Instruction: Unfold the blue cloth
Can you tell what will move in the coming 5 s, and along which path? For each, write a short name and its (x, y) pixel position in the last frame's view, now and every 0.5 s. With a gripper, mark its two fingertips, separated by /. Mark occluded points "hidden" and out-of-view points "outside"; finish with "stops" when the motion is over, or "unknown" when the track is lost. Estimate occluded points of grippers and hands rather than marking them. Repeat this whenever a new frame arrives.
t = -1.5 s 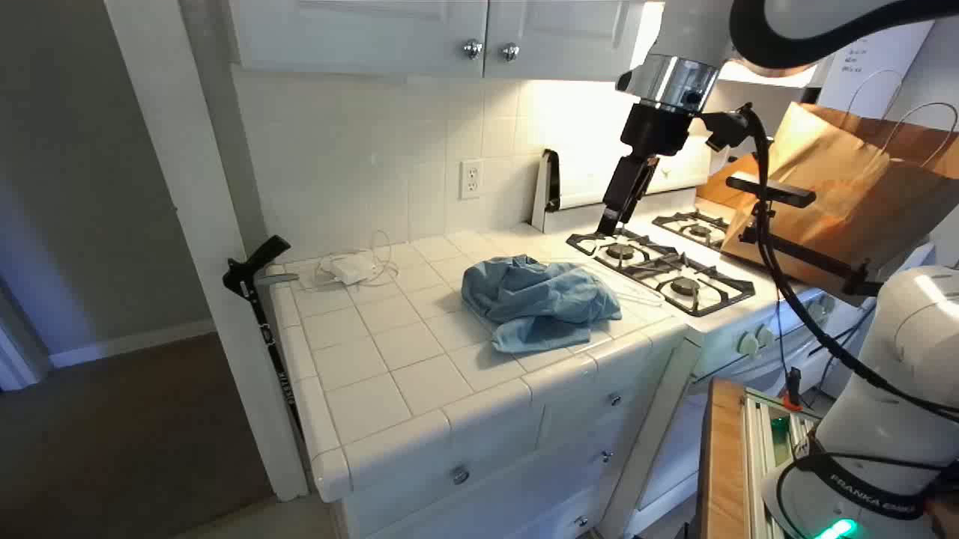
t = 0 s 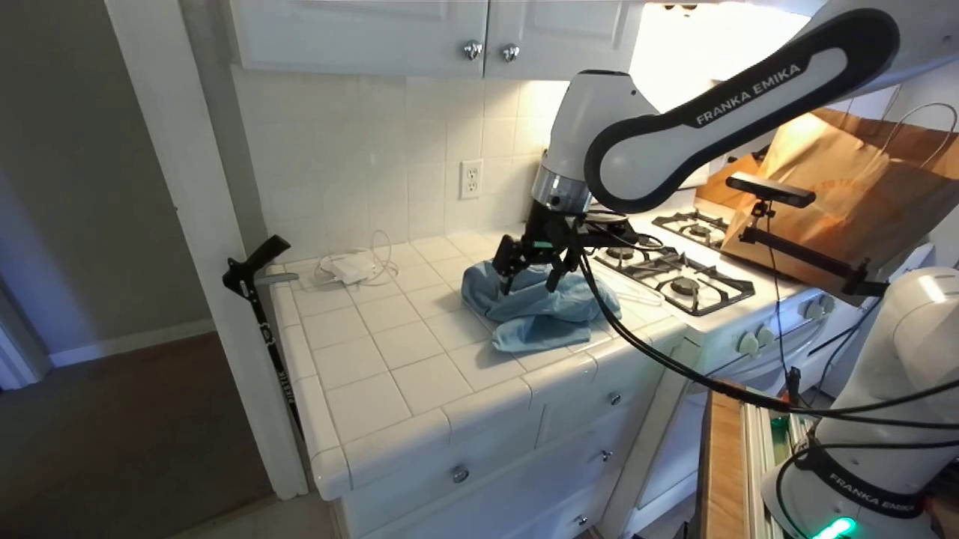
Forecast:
blue cloth: (538, 299) (538, 299) (538, 299) (538, 299) (538, 299) (538, 299) (538, 299) (530, 300) (510, 299) (491, 294) (471, 289)
white clothes hanger: (605, 292) (605, 292) (605, 292) (605, 292) (605, 292) (605, 292) (605, 292) (603, 293) (594, 297) (580, 301) (567, 304)
gripper: (548, 289)/(506, 292) (533, 317)/(487, 315) (530, 318)/(484, 316) (521, 338)/(475, 328) (516, 347)/(474, 333) (500, 354)/(480, 347) (488, 350)/(487, 350) (471, 340)/(470, 339) (420, 289)/(419, 288) (408, 244)/(407, 243) (391, 214)/(390, 213)

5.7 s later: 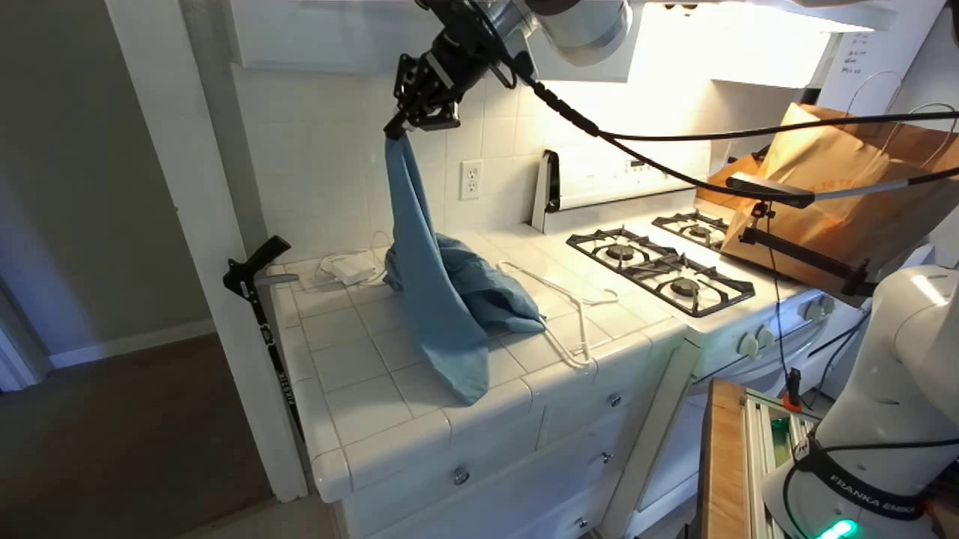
blue cloth: (448, 290) (436, 301) (424, 311) (418, 318) (418, 325) (413, 330) (405, 332) stops
gripper: (392, 136)/(391, 135) (388, 115)/(387, 114) (350, 194)/(349, 193) (318, 240)/(317, 239) (325, 273)/(324, 272) (311, 296)/(307, 293) (344, 275)/(319, 253) (435, 283)/(398, 251) (514, 292)/(485, 265) (531, 305)/(506, 279) (529, 313)/(511, 295)

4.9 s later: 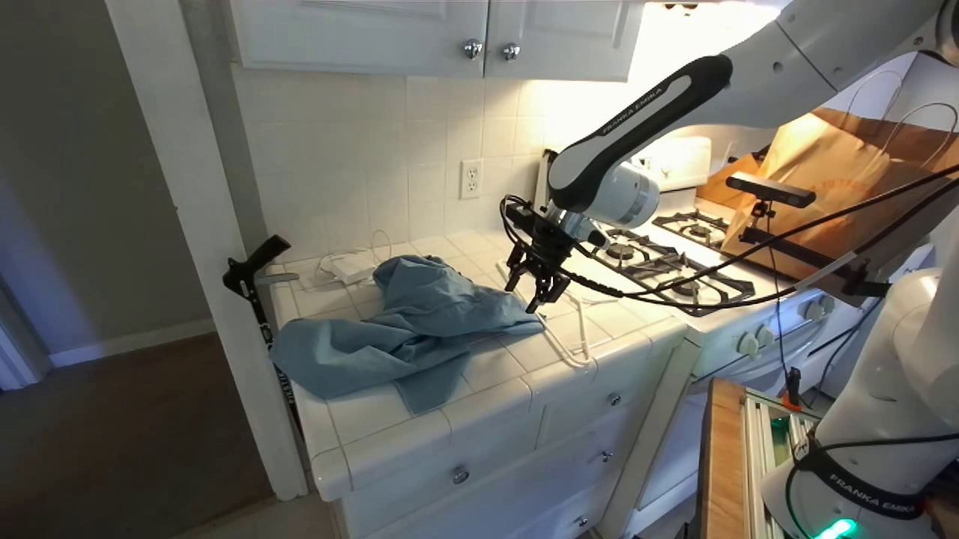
blue cloth: (405, 332) (405, 332) (405, 332) (405, 332) (404, 329) (418, 318) (450, 299) (468, 290) (470, 292) (469, 289) (497, 274)
gripper: (530, 312)/(510, 292) (529, 318)/(512, 300) (529, 315)/(509, 292) (515, 319)/(507, 311) (505, 298)/(504, 297) (512, 244)/(511, 243) (539, 187)/(538, 186) (540, 152)/(539, 150) (515, 168)/(514, 167) (507, 159)/(506, 158) (551, 126)/(551, 124)

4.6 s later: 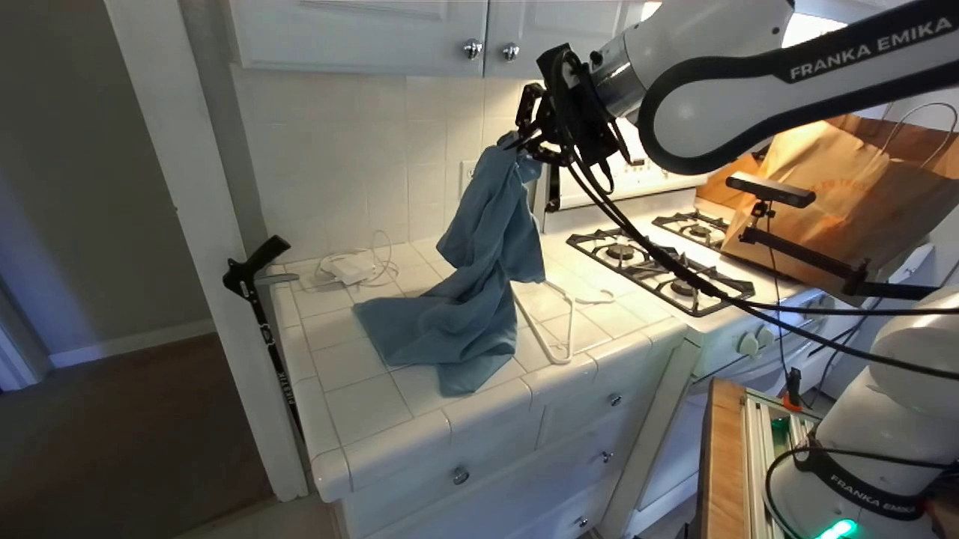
blue cloth: (469, 287) (504, 271) (559, 268) (565, 299) (556, 309) (547, 316) (539, 320) stops
gripper: (508, 153)/(508, 152) (566, 117)/(565, 115) (612, 105)/(612, 104) (613, 175)/(613, 174) (596, 206)/(596, 205) (567, 200)/(567, 199) (536, 234)/(536, 233) (522, 232)/(513, 218) (489, 244)/(473, 215) (470, 258)/(459, 232) (470, 282)/(464, 261)

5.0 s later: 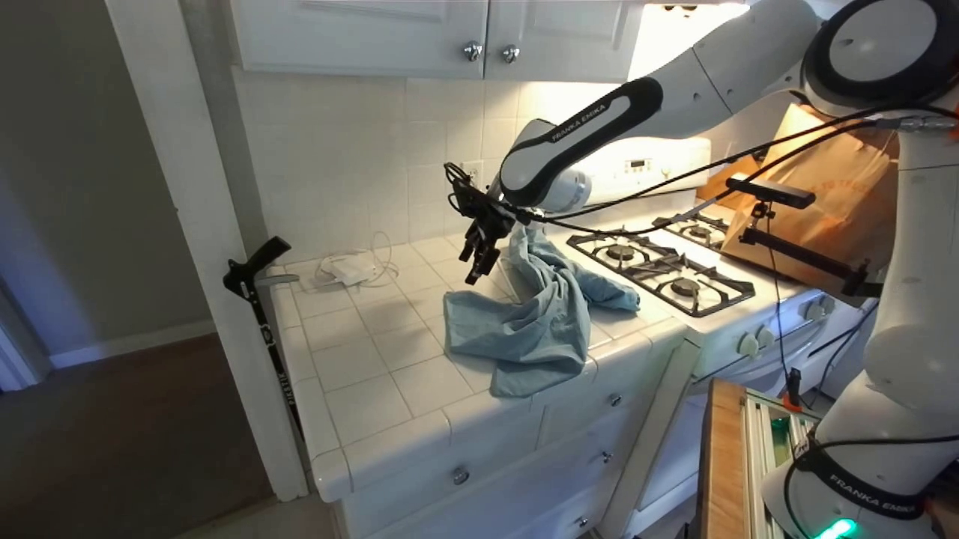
blue cloth: (536, 316) (536, 316) (536, 316) (535, 316) (532, 315) (512, 311) (492, 307) (464, 305) (455, 310) stops
white clothes hanger: (548, 307) (548, 307) (548, 307) (548, 307) (548, 307) (541, 307) (534, 307) (519, 308) stops
gripper: (470, 282)/(464, 261) (477, 299)/(471, 278) (485, 309)/(478, 289) (477, 308)/(474, 298) (466, 301)/(466, 300) (428, 281)/(428, 280) (390, 266)/(389, 265) (347, 258)/(346, 257) (350, 269)/(345, 262) (386, 270)/(369, 242) (456, 255)/(441, 216)

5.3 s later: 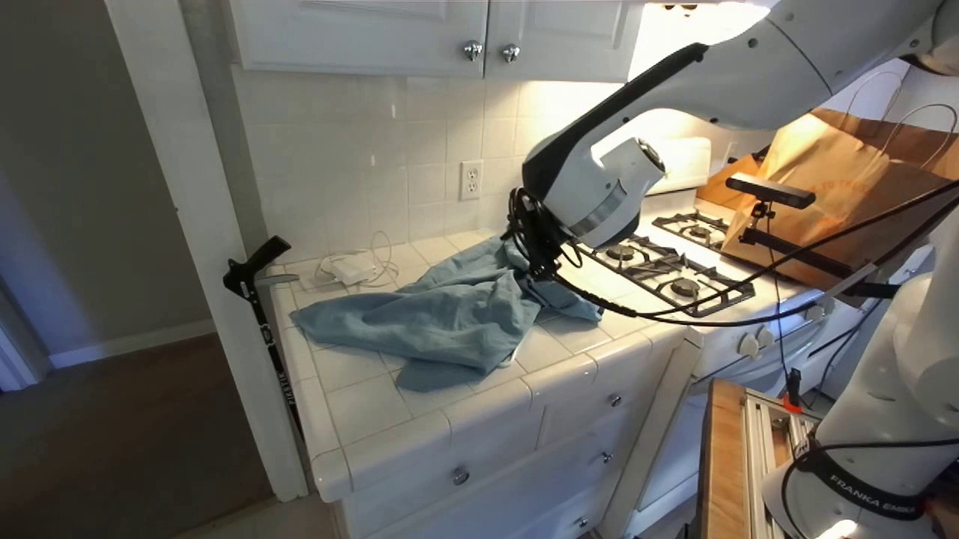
blue cloth: (456, 311) (456, 311) (456, 311) (456, 311) (456, 310) (459, 307) (464, 303) (468, 302) (494, 304) (511, 309) (522, 315)
gripper: (516, 274)/(501, 238) (575, 308)/(561, 273) (577, 308)/(570, 287) (572, 300)/(571, 297) (570, 287)/(570, 286) (586, 262)/(586, 261) (599, 232)/(599, 231) (610, 228)/(610, 228) (646, 226)/(646, 225) (707, 219)/(706, 219) (681, 256)/(680, 255)

